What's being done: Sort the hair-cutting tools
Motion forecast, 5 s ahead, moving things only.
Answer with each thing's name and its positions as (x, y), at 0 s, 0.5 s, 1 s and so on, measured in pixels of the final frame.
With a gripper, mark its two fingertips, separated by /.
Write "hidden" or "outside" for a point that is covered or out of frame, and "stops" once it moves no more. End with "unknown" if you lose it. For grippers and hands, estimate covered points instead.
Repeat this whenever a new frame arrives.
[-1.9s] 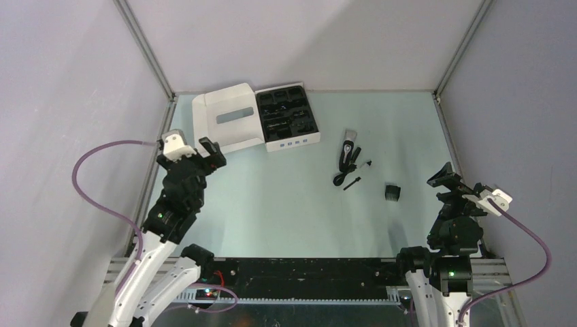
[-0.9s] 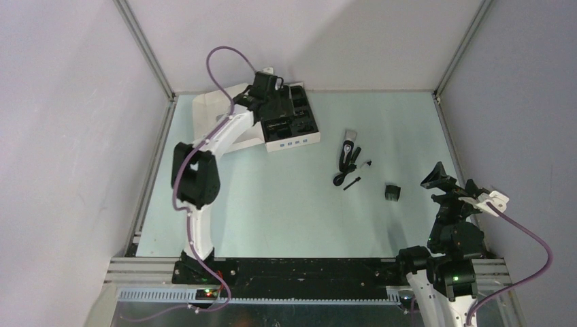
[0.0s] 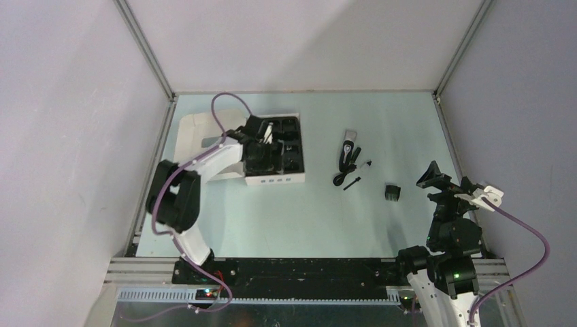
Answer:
white box with black tray: (241, 148) (231, 156) (222, 164) (223, 164) (235, 167) (243, 169) stops
black comb guard: (392, 192) (392, 192) (392, 192) (392, 192) (392, 192) (392, 192) (392, 192) (392, 192) (392, 192) (392, 192) (370, 174)
robot's left gripper: (260, 173)/(283, 172) (242, 168)/(268, 166) (274, 151)/(297, 150) (290, 163)/(313, 167) (283, 202)/(302, 214) (260, 180)/(283, 191) (195, 160)/(222, 154) (178, 172)/(207, 163) (178, 171)/(207, 162) (181, 171)/(210, 164) (194, 168)/(222, 164)
robot's right gripper: (434, 161)/(464, 175) (432, 160)/(461, 174) (430, 160)/(460, 173) (430, 160)/(459, 173) (427, 160)/(457, 172) (398, 154)/(428, 160) (380, 167)/(407, 173) (383, 182)/(401, 189) (382, 187)/(392, 190) (386, 191)/(388, 192) (372, 176)/(372, 176)

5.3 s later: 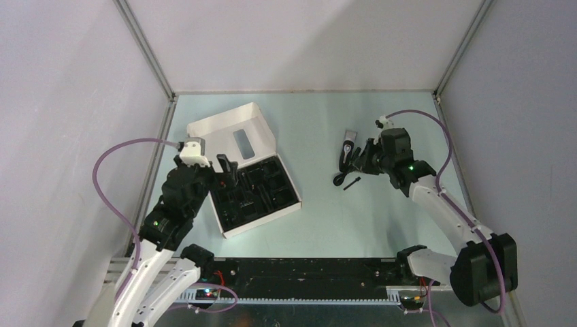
black comb guard: (357, 163) (337, 163) (313, 164) (309, 169) (308, 170) (308, 172) (304, 172) (294, 169) hidden hidden hidden
robot's left gripper: (209, 162)/(236, 162) (250, 149)/(272, 156) (286, 148)/(301, 160) (300, 154)/(312, 165) (307, 161)/(318, 169) (313, 161)/(319, 168) (312, 162)/(315, 165) (296, 161)/(303, 162) (249, 175)/(261, 170) (239, 196)/(251, 189) (238, 202)/(249, 194)
robot's right gripper: (355, 163)/(355, 163) (325, 158)/(325, 158) (312, 165)/(312, 165) (309, 172)/(309, 172) (308, 174)/(308, 174) (308, 174)/(308, 174) (308, 174)/(308, 174) (310, 178)/(311, 165) (322, 174)/(337, 167) (327, 184)/(344, 178) (329, 183)/(346, 178)

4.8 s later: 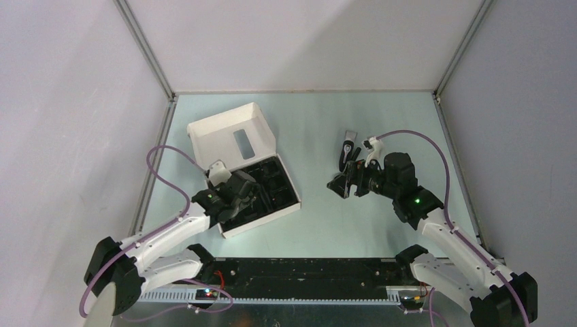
robot's left gripper: (237, 201)/(249, 193) (239, 202)/(251, 194) (239, 205)/(250, 197) (236, 205)/(248, 197) (233, 206)/(249, 196) (235, 201)/(246, 194) (243, 199)/(246, 197) (245, 203)/(248, 202) (244, 203)/(249, 201) (219, 191)/(240, 176) (179, 185)/(202, 168)
robot's right gripper: (328, 184)/(345, 178) (331, 183)/(347, 178) (333, 184)/(349, 179) (334, 185)/(349, 179) (334, 185)/(349, 179) (334, 184)/(349, 179) (334, 184)/(349, 179) (335, 184)/(349, 179) (332, 185)/(347, 180) (312, 192)/(328, 187) (291, 194)/(306, 188)

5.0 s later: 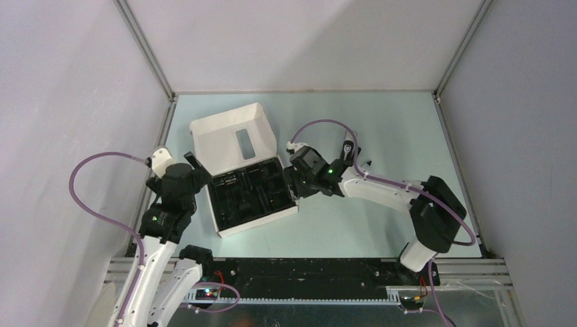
white box with black tray: (244, 168) (245, 168) (251, 159) (264, 149) (273, 142) stops
black comb guard: (246, 209) (247, 208) (261, 196) (265, 186) (268, 179) stops
black and silver hair clipper: (347, 150) (347, 150) (347, 150) (347, 150) (347, 150) (347, 150) (347, 150) (347, 150) (346, 151) (344, 151) (334, 149)
short black cylinder: (355, 155) (355, 155) (355, 155) hidden hidden hidden (355, 155) (355, 155) (363, 158) (372, 163) (376, 165)
small clear bottle with black cap: (365, 165) (365, 165) hidden hidden hidden hidden (365, 165) (365, 165) (366, 166) (373, 169) (379, 172)
robot's left gripper: (175, 184)/(199, 168) (167, 182)/(193, 167) (167, 182)/(193, 167) (174, 181)/(200, 167) (181, 164)/(207, 151) (187, 147)/(214, 135) (188, 151)/(214, 140) (187, 151)/(214, 140) (187, 151)/(214, 140) (188, 150)/(216, 139) (184, 133)/(211, 123)
robot's right gripper: (291, 195)/(304, 190) (295, 194)/(295, 194) (308, 177)/(308, 177) (315, 173)/(322, 173) (330, 148)/(355, 151) (345, 136)/(369, 141) (342, 142)/(366, 145) (340, 136)/(359, 140) (342, 147)/(355, 150) (345, 149)/(354, 151) (328, 139)/(339, 139)

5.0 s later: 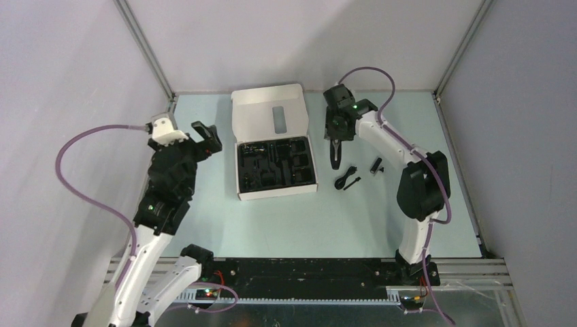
black and silver hair clipper: (335, 149) (299, 159) (288, 163) stops
robot's left gripper: (185, 135)/(213, 126) (170, 127)/(199, 115) (160, 137)/(187, 121) (161, 137)/(188, 122) (161, 136)/(189, 122) (161, 136)/(189, 122) (161, 136)/(189, 122) (163, 136)/(191, 122) stops
robot's right gripper: (331, 138)/(342, 139) (293, 148)/(304, 147) (282, 153)/(292, 153) (281, 155)/(291, 155) (279, 158)/(291, 157) (279, 157)/(293, 156) (297, 154)/(303, 154) (362, 154)/(368, 156) (368, 162)/(374, 164) (368, 166)/(374, 168) (368, 167)/(373, 170)

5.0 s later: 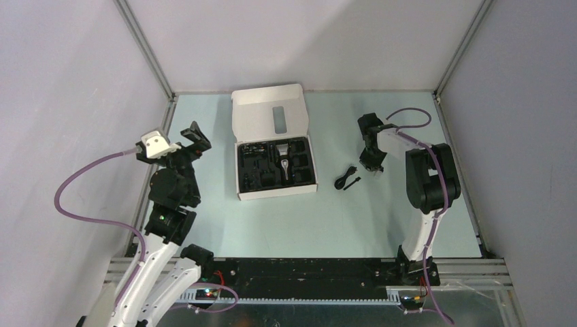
short black cylinder: (372, 164) (369, 164) hidden hidden (280, 157) (277, 155) (277, 155) hidden (275, 154) stops
robot's left gripper: (166, 135)/(194, 121) (170, 134)/(198, 121) (193, 129)/(220, 122) (234, 131)/(258, 133) (260, 137)/(273, 139) (271, 142)/(276, 142) (271, 140)/(272, 140) (268, 130)/(268, 129) (273, 133)/(273, 133) (271, 140)/(272, 140) (267, 144)/(273, 144)
robot's right gripper: (369, 167)/(373, 169) (366, 166)/(369, 168) (329, 154)/(333, 154) (292, 155)/(296, 154) (278, 162)/(281, 159) (276, 161)/(280, 159) (278, 163)/(290, 157) (330, 157)/(357, 153) (368, 165)/(396, 167) (379, 167)/(408, 170) (379, 167)/(408, 171)

